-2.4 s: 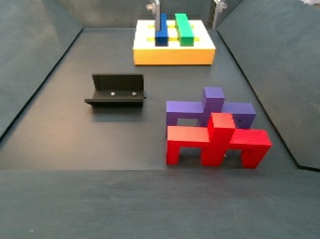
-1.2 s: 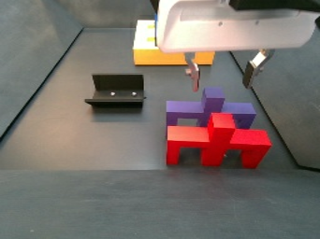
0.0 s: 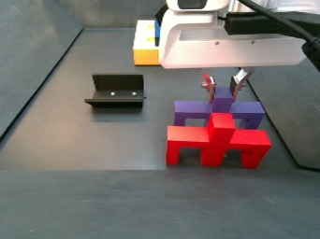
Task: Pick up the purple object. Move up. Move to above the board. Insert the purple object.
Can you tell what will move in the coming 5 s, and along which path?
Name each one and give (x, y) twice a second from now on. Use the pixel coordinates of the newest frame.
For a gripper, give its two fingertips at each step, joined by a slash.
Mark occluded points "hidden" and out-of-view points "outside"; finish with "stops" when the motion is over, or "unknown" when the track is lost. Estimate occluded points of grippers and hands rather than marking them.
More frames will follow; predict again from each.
purple three-legged block: (219, 113) (219, 112) (218, 112) (220, 104) (230, 76) (243, 28) (245, 5) hidden hidden hidden hidden
gripper: (204, 98)/(234, 98) (210, 97)/(231, 97) (207, 97)/(229, 97) (209, 96)/(230, 96) (214, 74)/(237, 73) outside outside outside outside outside outside

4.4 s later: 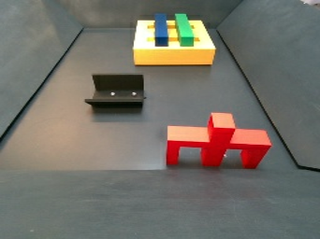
purple three-legged block: hidden hidden (171, 2) (169, 3) (170, 3) (171, 4) (172, 5) (172, 5) (172, 5) (172, 6) (172, 9)

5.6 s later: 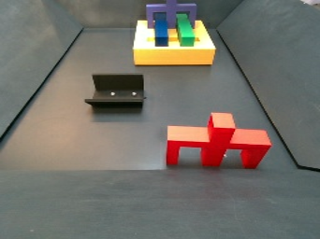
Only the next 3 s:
gripper: outside outside outside outside outside outside (165, 6)/(177, 6)

